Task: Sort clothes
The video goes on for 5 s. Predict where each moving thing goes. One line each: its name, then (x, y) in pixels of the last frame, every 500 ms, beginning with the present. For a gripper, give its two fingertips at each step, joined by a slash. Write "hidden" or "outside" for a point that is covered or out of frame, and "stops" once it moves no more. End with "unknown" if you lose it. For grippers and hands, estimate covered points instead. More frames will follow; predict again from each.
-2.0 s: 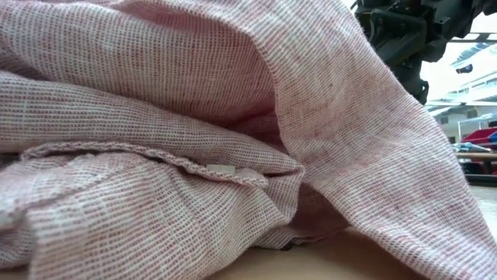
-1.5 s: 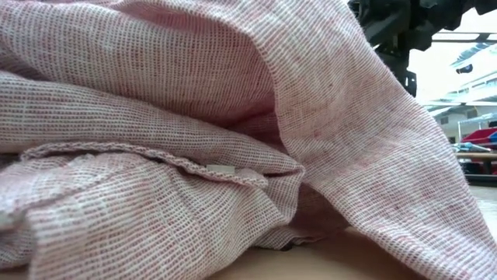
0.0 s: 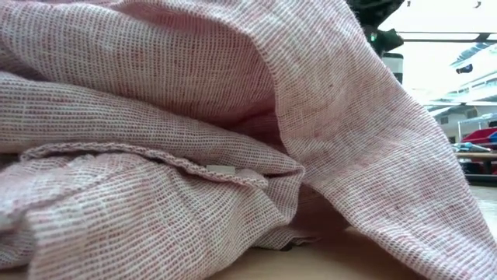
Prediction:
right gripper: (322, 58)/(330, 68) (326, 88)/(341, 92) (311, 82)/(322, 86) outside (299, 58)/(307, 62) (305, 56)/(314, 60) (335, 37)/(346, 43) (352, 22)/(363, 31) (348, 104)/(360, 107) (356, 128)/(368, 129) (346, 114)/(353, 115)

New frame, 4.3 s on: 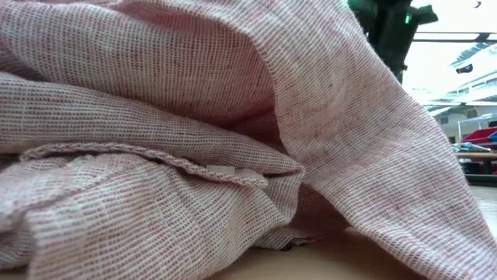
right gripper: (365, 124)/(381, 126) (342, 132)/(349, 134) (353, 86)/(360, 88) outside outside outside outside outside (307, 74)/(318, 76) (351, 80)/(360, 83) (389, 80)/(397, 85)

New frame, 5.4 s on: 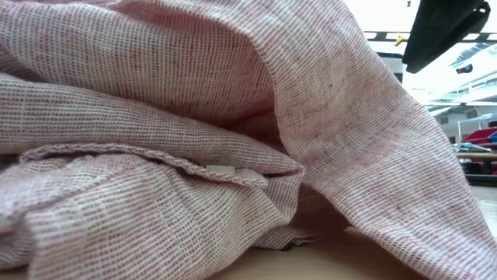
right gripper: (402, 62)/(409, 72) (424, 87)/(428, 94) (437, 108)/(443, 121) (419, 110)/(425, 122) (404, 114)/(410, 126) (392, 119)/(397, 131) (381, 124)/(385, 135) (378, 130)/(382, 141) (377, 132)/(381, 143) (378, 131)/(383, 142) (379, 127)/(384, 137)

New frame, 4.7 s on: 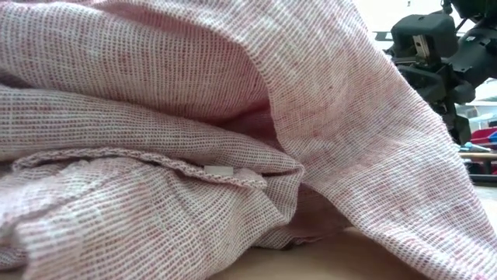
light pink shirt: (226, 142) (226, 142) (226, 142) (226, 142) (226, 142) (226, 142) (229, 141) (233, 140) (237, 138) (284, 122) (312, 86)
right gripper: (379, 130)/(384, 141) (380, 124)/(384, 135) (380, 119)/(385, 130) (381, 114)/(385, 125) (382, 112)/(386, 123) (388, 107)/(393, 119) (390, 107)/(395, 118) (391, 107)/(395, 118) (391, 107)/(396, 118) outside (402, 107)/(404, 119)

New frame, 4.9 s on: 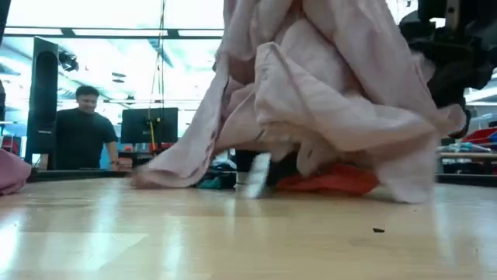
light pink shirt: (318, 97) (289, 39) (255, 27) (254, 52) (259, 73) stops
left gripper: outside outside outside (304, 43)/(309, 40) (298, 68)/(303, 66) (287, 81)/(298, 79) (281, 79)/(303, 75) outside outside outside outside
right gripper: (403, 105)/(405, 117) (398, 115)/(401, 128) (387, 116)/(390, 128) (379, 117)/(383, 128) (377, 118)/(381, 130) (377, 118)/(381, 130) (378, 118)/(382, 130) (378, 118)/(382, 130) (378, 117)/(382, 129) (379, 116)/(384, 129) (382, 114)/(386, 127)

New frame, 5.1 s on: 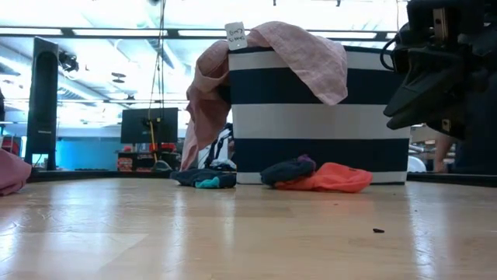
light pink shirt: (256, 76) (256, 76) (256, 76) (264, 71) (278, 60) (294, 52) (305, 56) (309, 62) stops
left gripper: outside (193, 93)/(199, 91) (188, 123)/(193, 120) (218, 105)/(221, 95) (238, 54)/(241, 46) (266, 17)/(270, 13) (294, 32)/(298, 29) (293, 73)/(298, 70) (286, 81)/(299, 76) (280, 66)/(302, 60) (283, 63)/(305, 57)
right gripper: (383, 114)/(387, 126) (382, 110)/(385, 124) (366, 112)/(372, 124) (356, 113)/(363, 125) (354, 114)/(360, 125) (353, 112)/(359, 123) (351, 110)/(358, 121) (350, 107)/(356, 119) (349, 105)/(355, 117) stops

